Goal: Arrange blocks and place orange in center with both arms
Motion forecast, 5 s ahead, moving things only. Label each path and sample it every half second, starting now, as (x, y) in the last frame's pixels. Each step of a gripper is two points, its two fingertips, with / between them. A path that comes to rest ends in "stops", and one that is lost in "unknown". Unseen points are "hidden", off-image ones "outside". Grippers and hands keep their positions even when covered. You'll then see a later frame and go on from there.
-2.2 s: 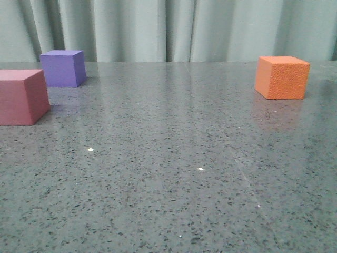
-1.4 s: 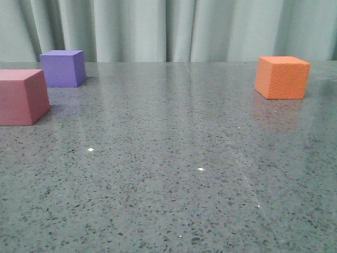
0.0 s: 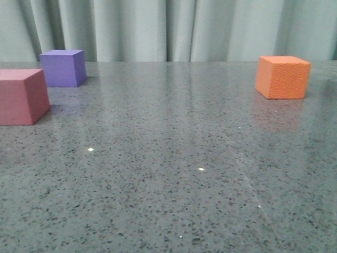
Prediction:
orange block: (283, 77) (283, 77) (283, 77) (283, 77) (283, 77) (270, 71) (238, 55) (206, 49) (178, 76) (177, 79) (176, 80)
robot's right gripper: outside outside outside (280, 13)/(319, 20) (264, 55)/(300, 61) (265, 73)/(292, 77) (255, 62)/(282, 67) (181, 42)/(209, 49) (160, 70)/(189, 77) (156, 69)/(193, 78) (157, 39)/(195, 51)

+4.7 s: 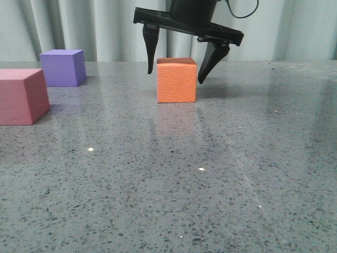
robot's left gripper: outside outside outside outside outside outside outside (156, 27)/(165, 38) (167, 49)/(176, 62) (168, 67)/(176, 81) (170, 69)/(175, 78)
robot's right gripper: (156, 67)/(194, 76) (159, 15)/(199, 28) (201, 9)/(247, 17) (262, 30)/(317, 38) (296, 23)/outside (295, 22)/outside (289, 16)/outside (289, 16)/outside (290, 17)/outside (293, 17)/outside (293, 17)/outside

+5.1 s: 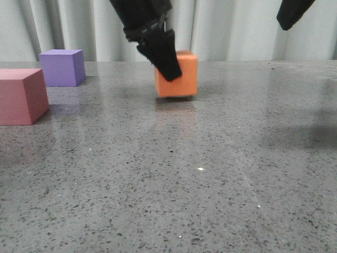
orange block: (176, 74) (131, 12) (80, 0) (36, 30) (34, 47) (39, 67) (37, 77) stops
robot's left gripper: (169, 63)/(175, 71) outside outside (17, 25)/(47, 27) (21, 30)/(50, 31) (30, 66)/(57, 68) (21, 72)/(51, 73) (28, 72)/(62, 73) (15, 16)/(52, 13) outside outside
robot's right gripper: (293, 17)/outside (296, 20)/outside (297, 21)/outside (297, 21)/outside (295, 19)/outside (295, 19)/outside (295, 19)/outside (295, 19)/outside (292, 16)/outside outside outside

